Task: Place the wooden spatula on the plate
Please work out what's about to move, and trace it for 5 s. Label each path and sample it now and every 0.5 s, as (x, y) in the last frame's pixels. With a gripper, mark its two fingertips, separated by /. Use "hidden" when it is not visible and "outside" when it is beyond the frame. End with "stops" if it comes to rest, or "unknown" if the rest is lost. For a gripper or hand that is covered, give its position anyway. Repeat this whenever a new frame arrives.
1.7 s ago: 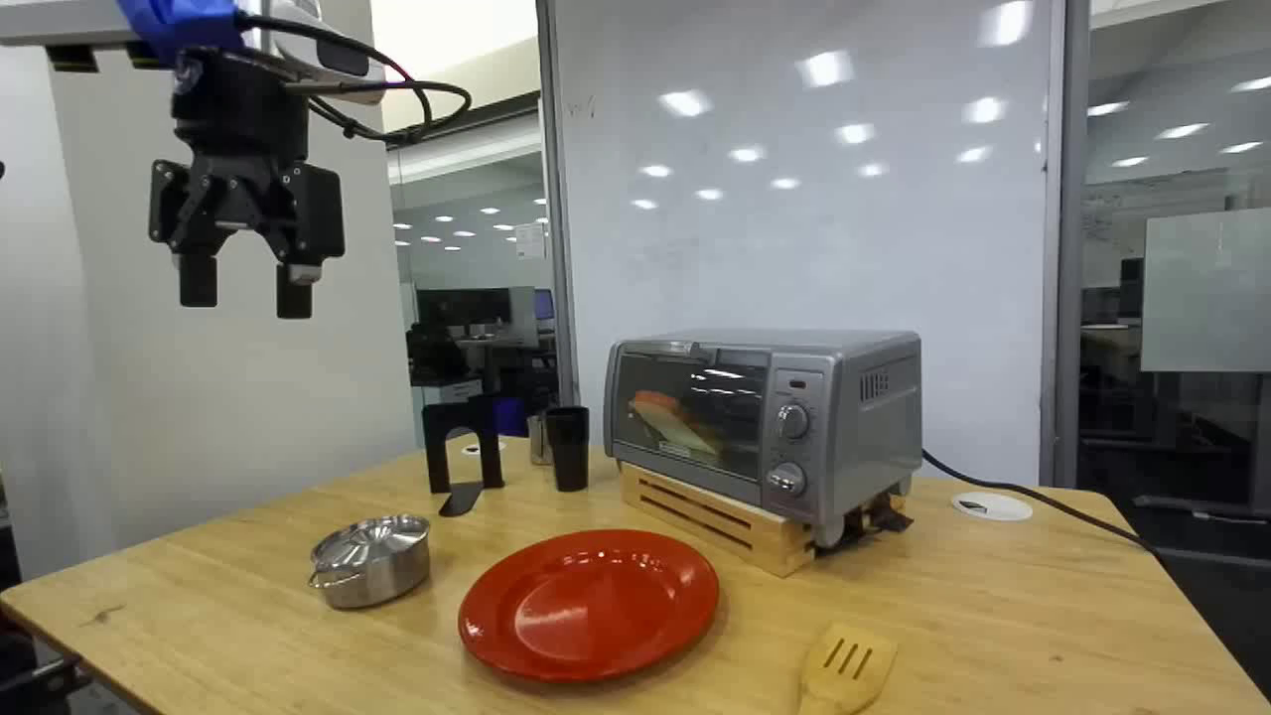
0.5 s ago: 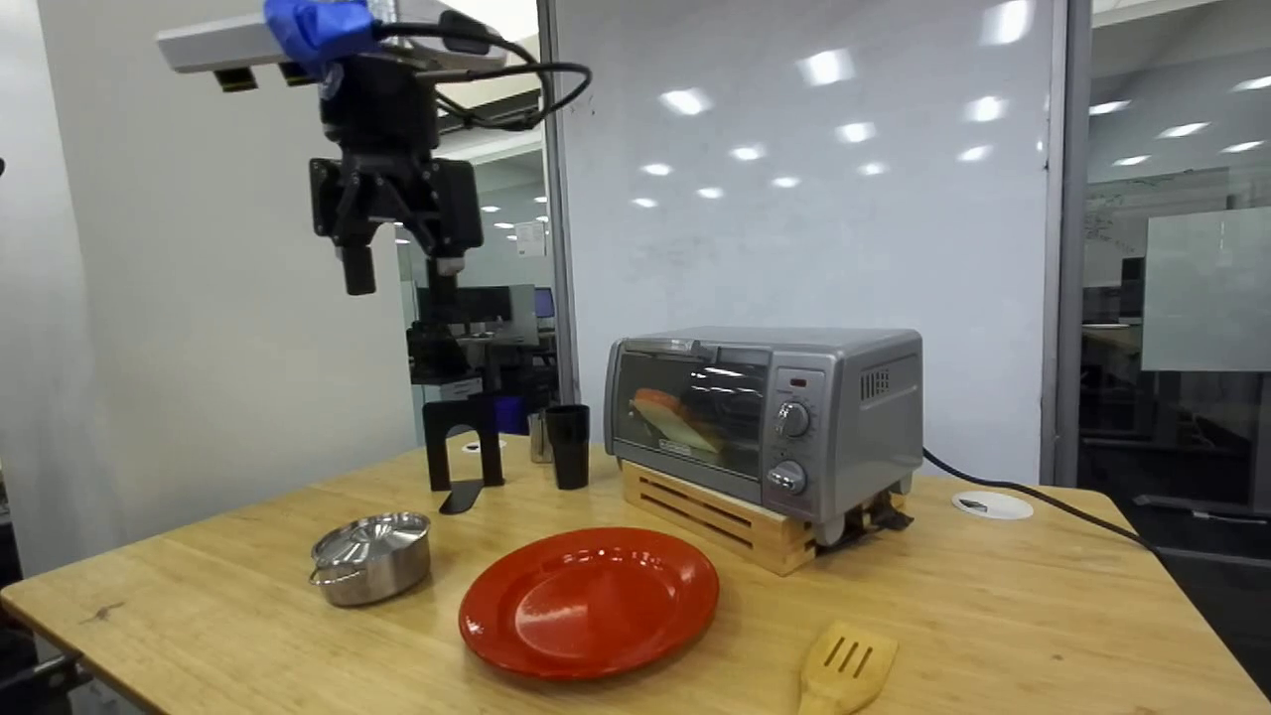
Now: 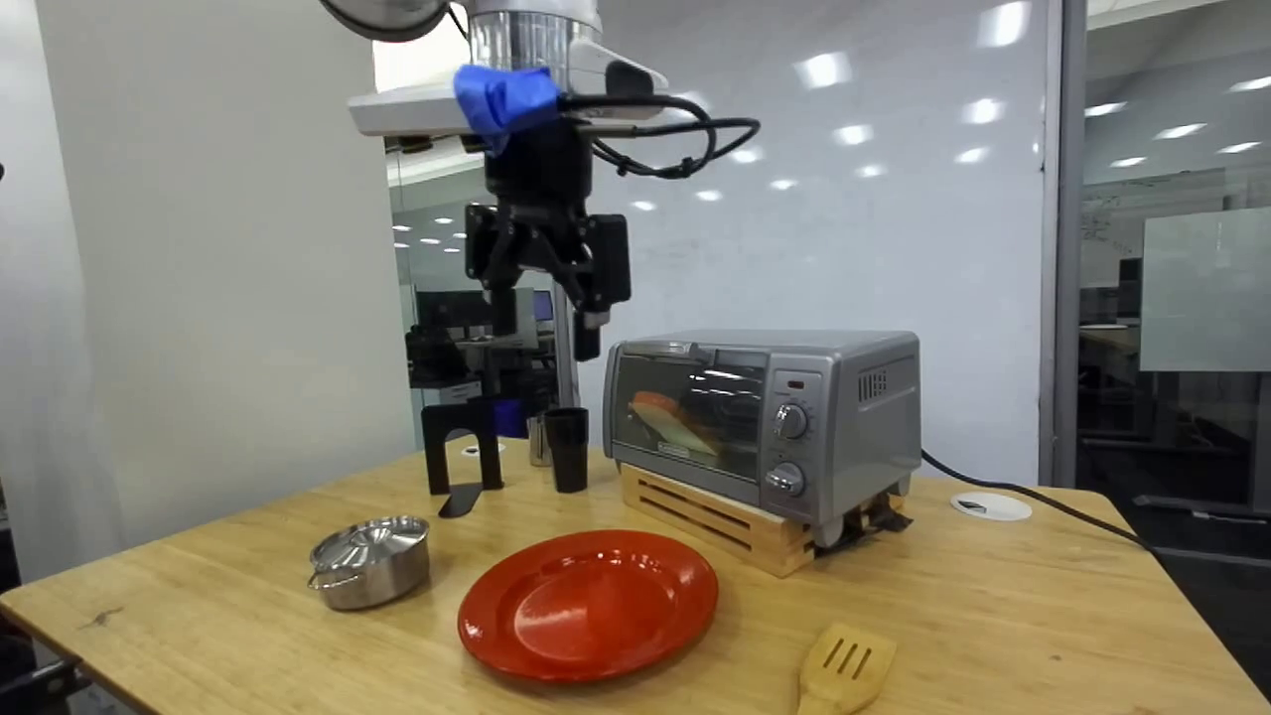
gripper: (587, 354)/(508, 335) (716, 467)/(632, 442) (759, 560)/(663, 525) (750, 567)/(650, 533) stops

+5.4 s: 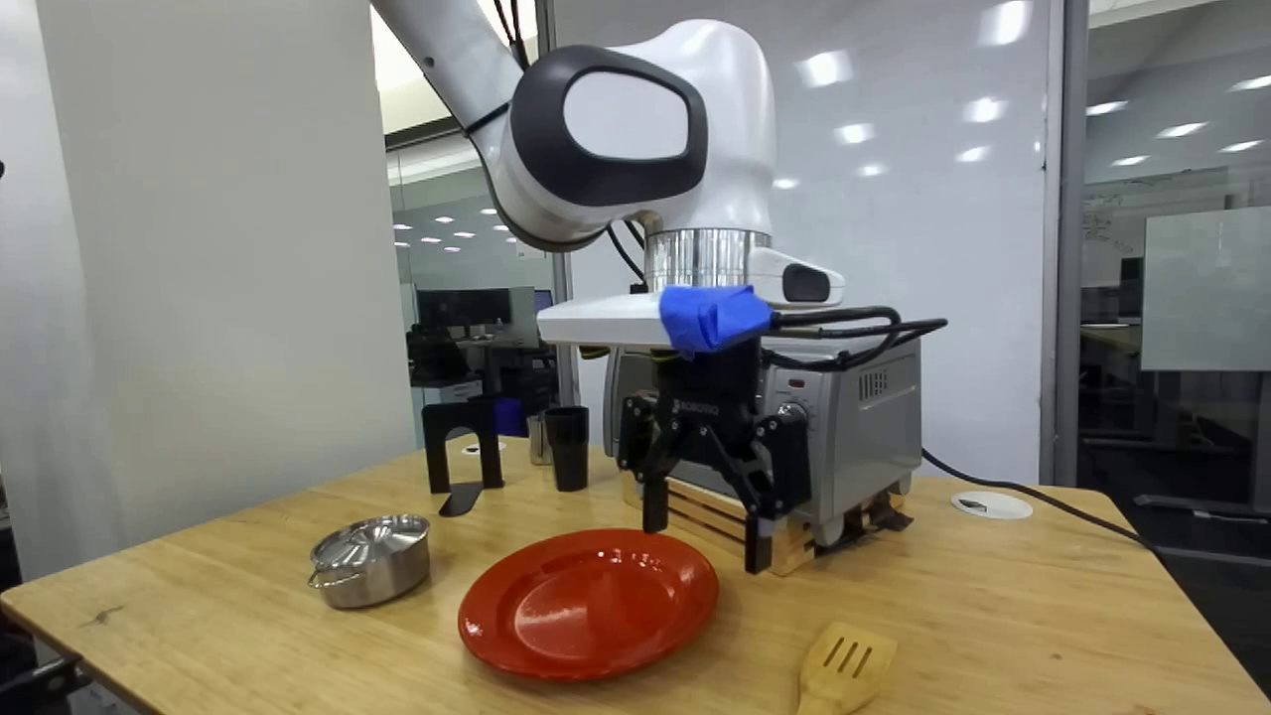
gripper: (757, 568)/(659, 535) (819, 630)/(715, 589) (850, 707)/(736, 656) outside/(740, 692) outside/(741, 701) outside outside outside outside outside outside

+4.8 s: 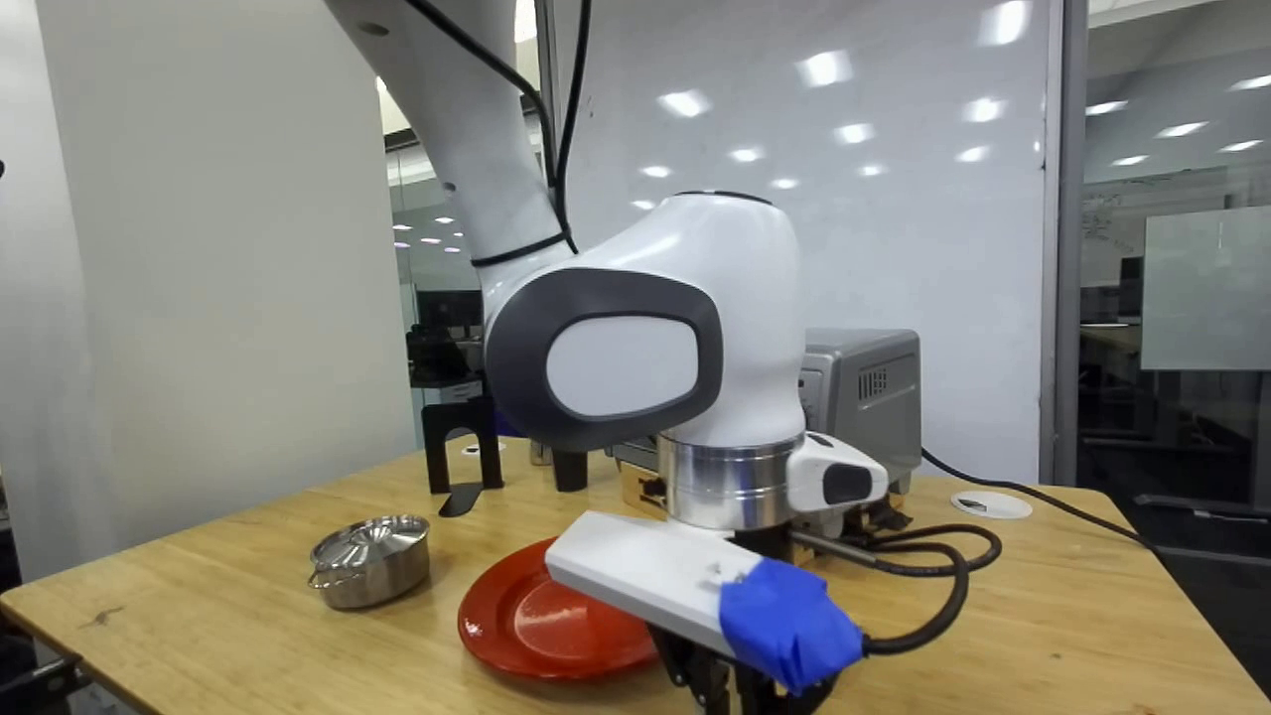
wooden slotted spatula: hidden (632, 626) (565, 573) (522, 550) (479, 556) (471, 568) (510, 568) (520, 581) (530, 593) (536, 602) (536, 602)
gripper: outside (651, 676)/(624, 664) (564, 590)/(544, 579) (527, 557)/(508, 550) (488, 564)/(467, 560) (479, 572)/(456, 570) (521, 569)/(496, 569) (551, 578)/(527, 579) (547, 590)/(523, 591) (576, 588)/(507, 590) (602, 591)/(505, 596)

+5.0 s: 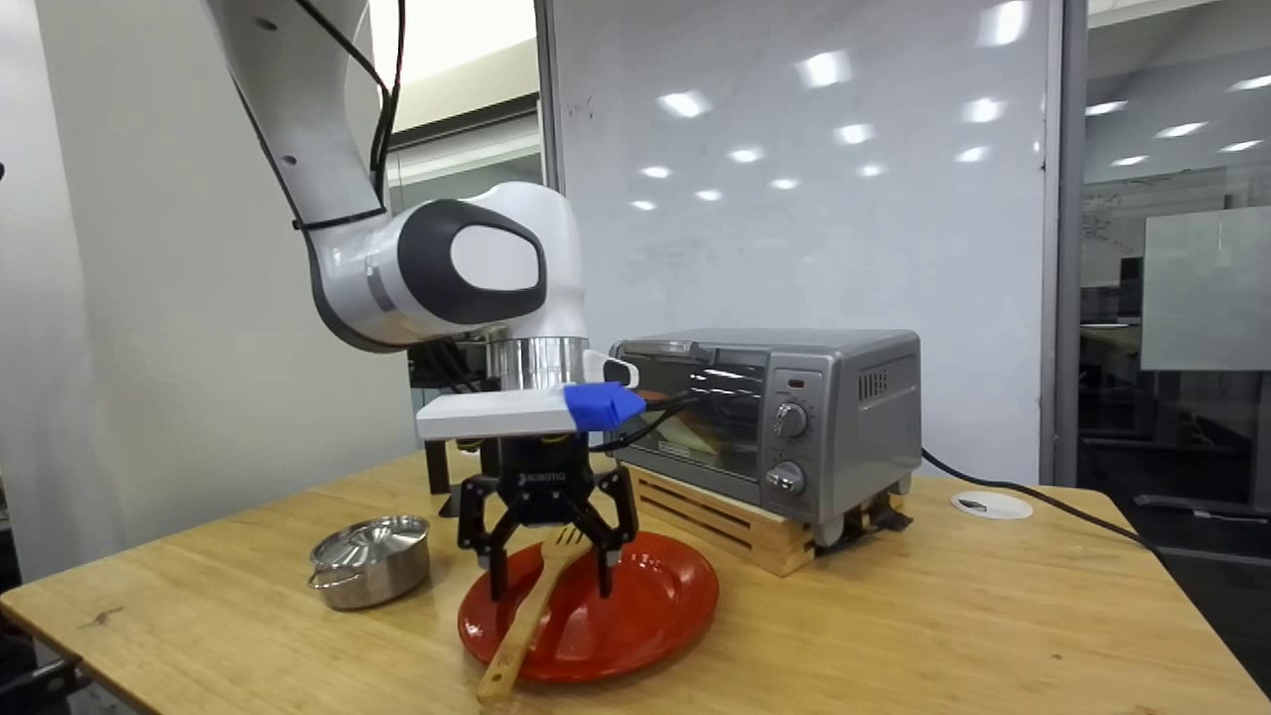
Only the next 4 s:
gripper: (602, 591)/(505, 596) (565, 618)/(448, 623) (482, 610)/(372, 591) (486, 575)/(377, 555) stops

